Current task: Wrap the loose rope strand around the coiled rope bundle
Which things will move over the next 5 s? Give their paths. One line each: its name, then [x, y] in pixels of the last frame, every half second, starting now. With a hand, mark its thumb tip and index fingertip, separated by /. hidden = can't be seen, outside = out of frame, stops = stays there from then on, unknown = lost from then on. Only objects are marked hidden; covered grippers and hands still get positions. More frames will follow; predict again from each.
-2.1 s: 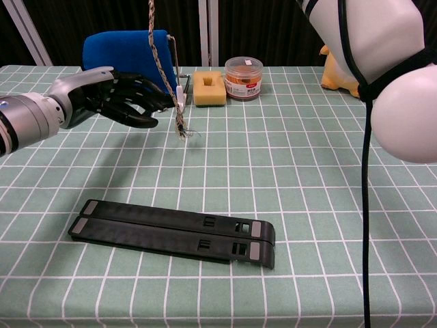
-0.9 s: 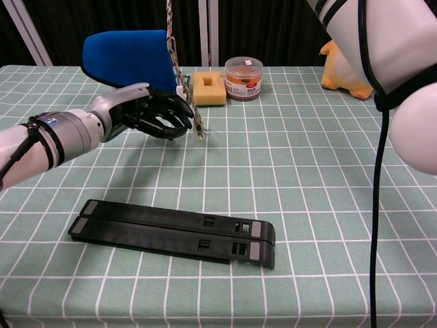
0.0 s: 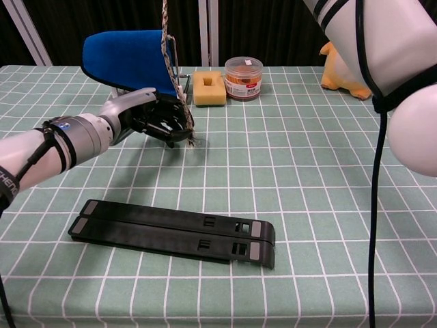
braided rope bundle with loose strand: [167, 56] [165, 56] [125, 49] [81, 44] [106, 44] [102, 38] [108, 25] [118, 10] [132, 3] stops
left hand: [190, 133]/[192, 126] [188, 131]/[185, 124] [133, 117]/[129, 107] [53, 109]/[49, 96] outside outside outside outside outside outside outside
right hand: outside outside outside outside outside outside outside outside [132, 1]/[144, 0] [122, 1]/[138, 0] [132, 1]/[145, 0]

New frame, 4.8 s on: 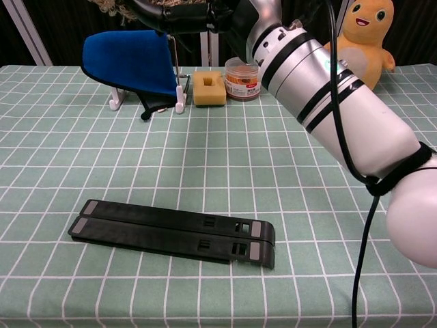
braided rope bundle with loose strand: [133, 3] [133, 3] [80, 4] [76, 16] [76, 20] [68, 5] hidden hidden hidden [150, 2] [133, 3]
right hand: [126, 1]/[140, 0] [141, 1]/[152, 0] outside outside outside outside outside outside outside [157, 1]/[167, 0] [135, 1]/[149, 0]

